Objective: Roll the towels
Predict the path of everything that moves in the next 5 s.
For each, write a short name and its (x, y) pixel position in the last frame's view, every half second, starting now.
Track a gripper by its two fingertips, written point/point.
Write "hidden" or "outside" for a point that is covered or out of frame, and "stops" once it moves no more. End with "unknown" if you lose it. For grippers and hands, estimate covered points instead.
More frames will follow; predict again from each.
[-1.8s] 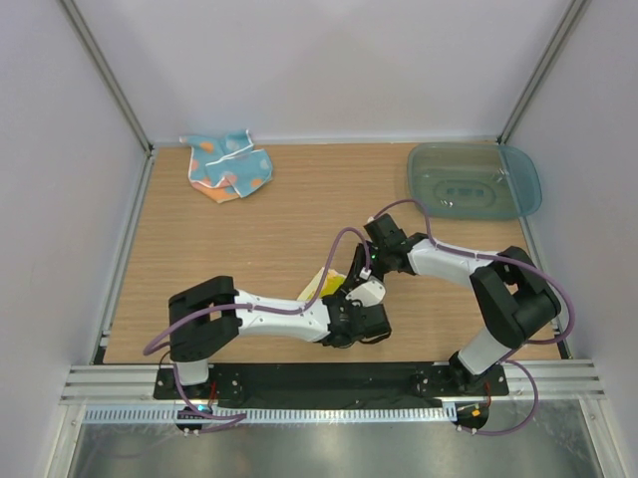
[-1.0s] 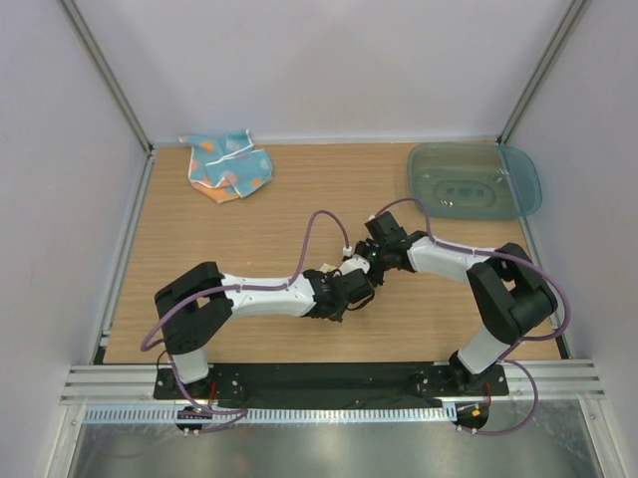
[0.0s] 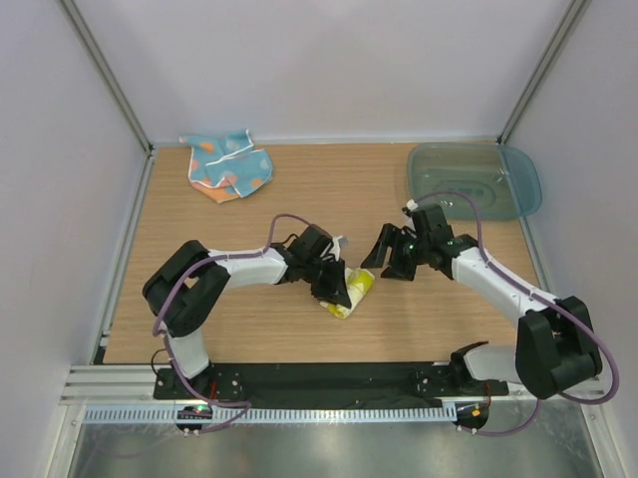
yellow and white towel: (347, 293) (342, 287) (337, 282) (332, 277) (330, 274) (330, 268) (366, 207) (419, 171) (423, 174) (422, 181) (426, 185)
robot's left gripper: (347, 305)/(350, 305) (340, 298)/(342, 296) (334, 296)/(335, 293) (329, 288)/(330, 286) (327, 286)/(328, 284) (319, 286)/(323, 282) (292, 294)/(299, 290) (296, 308)/(300, 307) (301, 304)/(305, 304) stops
robot's right gripper: (362, 266)/(381, 275) (358, 279)/(373, 287) (347, 282)/(360, 289) (334, 279)/(345, 283) (330, 271)/(335, 275) (327, 269)/(330, 270) (361, 204)/(366, 205) (431, 155)/(435, 156) (417, 182)/(420, 184) (431, 186)/(434, 188) (424, 188)/(427, 190)

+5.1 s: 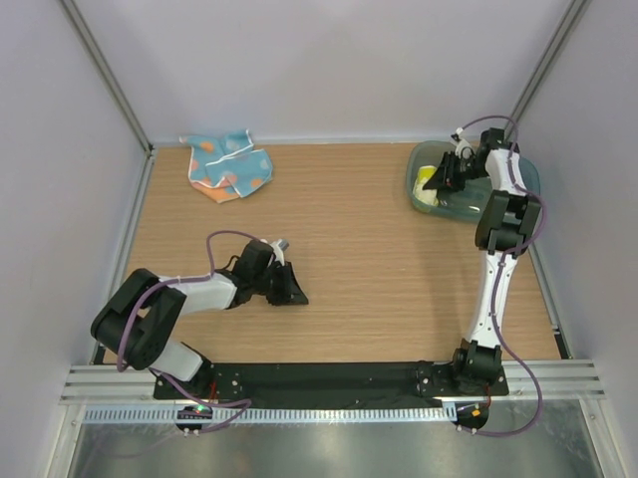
blue and orange polka-dot towel: (227, 166) (227, 166) (227, 166) (227, 166) (227, 166) (227, 166) (227, 166) (227, 166) (233, 171) (256, 189) (279, 207)
robot's left gripper: (304, 302)/(307, 301) (305, 301)/(307, 301) (305, 301)/(307, 301) (305, 301)/(307, 301) (305, 301)/(307, 301) (292, 231)/(311, 228) (230, 183)/(254, 170) (233, 194)/(253, 179) (241, 198)/(256, 184) (252, 188)/(252, 188) (274, 196)/(274, 196)
robot's right gripper: (422, 190)/(425, 191) (419, 187)/(429, 191) (420, 182)/(438, 187) (427, 176)/(452, 183) (435, 159)/(463, 167) (384, 190)/(415, 189) (367, 224)/(396, 225) (361, 236)/(388, 237) (358, 241)/(385, 242) (357, 243)/(385, 244) (366, 237)/(395, 240)

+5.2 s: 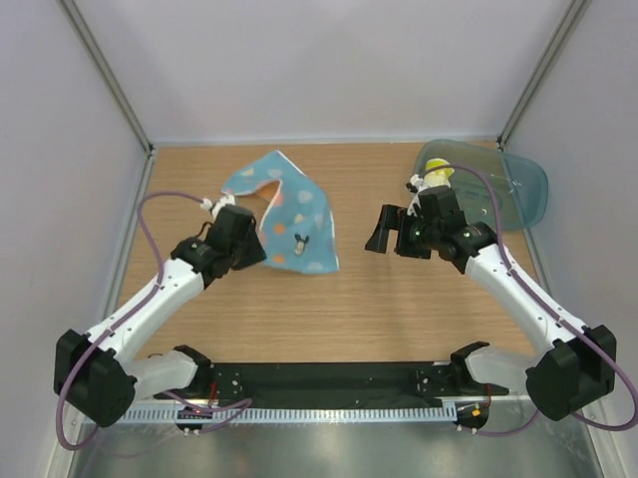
blue and orange polka-dot towel: (288, 214) (301, 232) (303, 234) (303, 234) (309, 239) (308, 266) (308, 266) (308, 263) (307, 259) stops
robot's left gripper: (254, 257)/(265, 253) (247, 283)/(278, 272) (254, 219)/(284, 208) (276, 191)/(298, 180) (266, 208)/(287, 196) (250, 274)/(273, 261) (235, 265)/(262, 250) (242, 260)/(267, 247) (233, 274)/(258, 261) (228, 277)/(254, 263) (213, 281)/(238, 261)
robot's right gripper: (367, 246)/(396, 251) (344, 274)/(373, 278) (330, 287)/(352, 288) (321, 286)/(338, 285) (346, 274)/(363, 277) (371, 228)/(388, 231) (371, 243)/(388, 247) (365, 271)/(380, 276) (371, 256)/(386, 262) (371, 251)/(388, 255) (381, 241)/(414, 246)

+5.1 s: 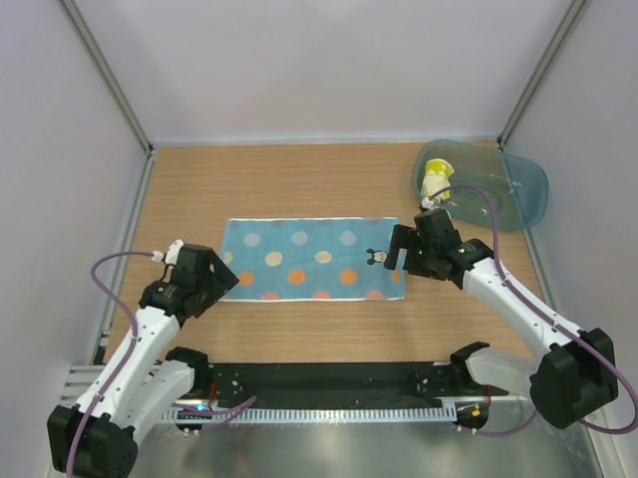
blue and orange polka-dot towel: (313, 259) (313, 259) (313, 259) (313, 259) (313, 259) (313, 259) (313, 259) (313, 260) (316, 264) (323, 273) (325, 272)
robot's left gripper: (210, 300)/(234, 279) (210, 312)/(229, 294) (209, 308)/(222, 296) (210, 304)/(218, 296) (215, 296)/(215, 296) (215, 296)/(215, 296) (216, 296)/(216, 296) (215, 296)/(215, 295) (219, 296)/(219, 296) (223, 299)/(224, 299) (221, 290)/(221, 290)
robot's right gripper: (386, 263)/(419, 270) (386, 268)/(418, 275) (382, 271)/(413, 278) (381, 273)/(411, 279) (381, 285)/(411, 293) (388, 296)/(406, 301) (397, 297)/(403, 299) (401, 298)/(401, 298) (410, 296)/(410, 296) (422, 302)/(422, 302) (422, 294)/(422, 294)

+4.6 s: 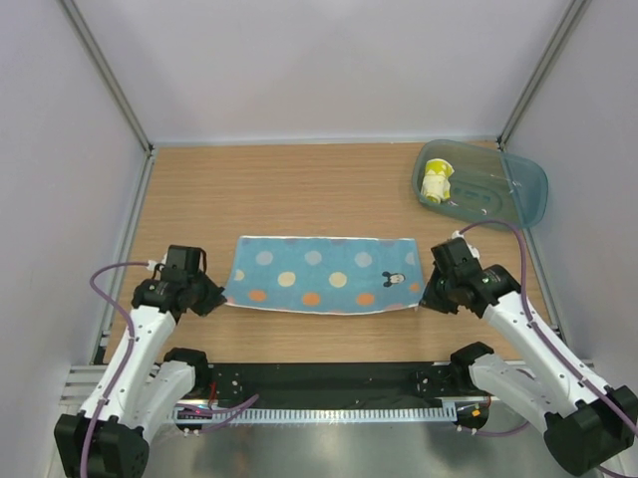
blue and orange polka-dot towel: (325, 275) (325, 272) (325, 269) (325, 266) (325, 265) (325, 262) (325, 261) (325, 261) (326, 260) (327, 260) (321, 259)
robot's left gripper: (223, 299)/(224, 299) (221, 286)/(221, 286) (228, 260)/(228, 260) (233, 249)/(233, 249) (235, 241)/(235, 241) (236, 236)/(237, 236) (218, 238)/(238, 227) (238, 263)/(247, 258) (240, 270)/(248, 266) (238, 272)/(245, 268) (231, 271)/(238, 266)
robot's right gripper: (423, 303)/(423, 303) (421, 289)/(422, 290) (419, 269)/(419, 269) (418, 257)/(418, 257) (417, 251)/(418, 252) (414, 252)/(419, 254) (413, 230)/(438, 241) (354, 266)/(354, 266) (349, 284)/(349, 284) (367, 280)/(367, 280) (404, 275)/(404, 275)

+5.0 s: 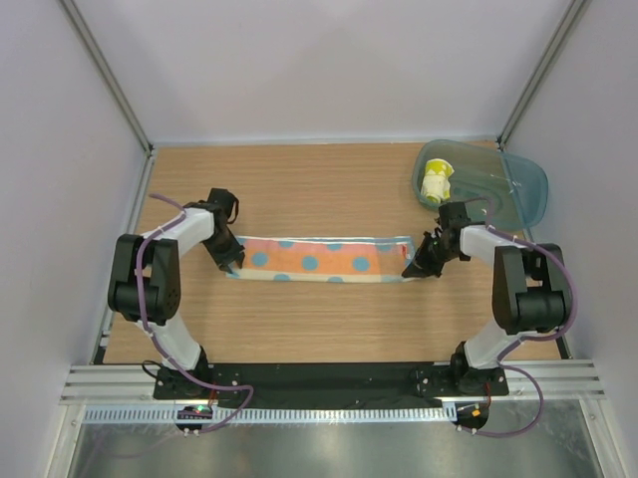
blue and orange polka-dot towel: (321, 259) (314, 261) (311, 263) (311, 263) (313, 263) (321, 263) (338, 263) (321, 264) (307, 265) stops
robot's left gripper: (231, 271)/(238, 267) (224, 271)/(233, 266) (216, 271)/(235, 259) (204, 254)/(228, 242) (198, 245)/(221, 234) (194, 245)/(218, 233) (200, 244)/(222, 233) (199, 245)/(221, 234) (196, 246)/(219, 235) stops
robot's right gripper: (406, 275)/(406, 275) (425, 277)/(425, 277) (409, 265)/(426, 277) (397, 276)/(412, 288) (396, 277)/(407, 286) (407, 278)/(410, 280) (432, 257)/(433, 257) (366, 232)/(367, 232) (309, 235)/(311, 235) (291, 253)/(293, 252) (259, 276)/(282, 268)

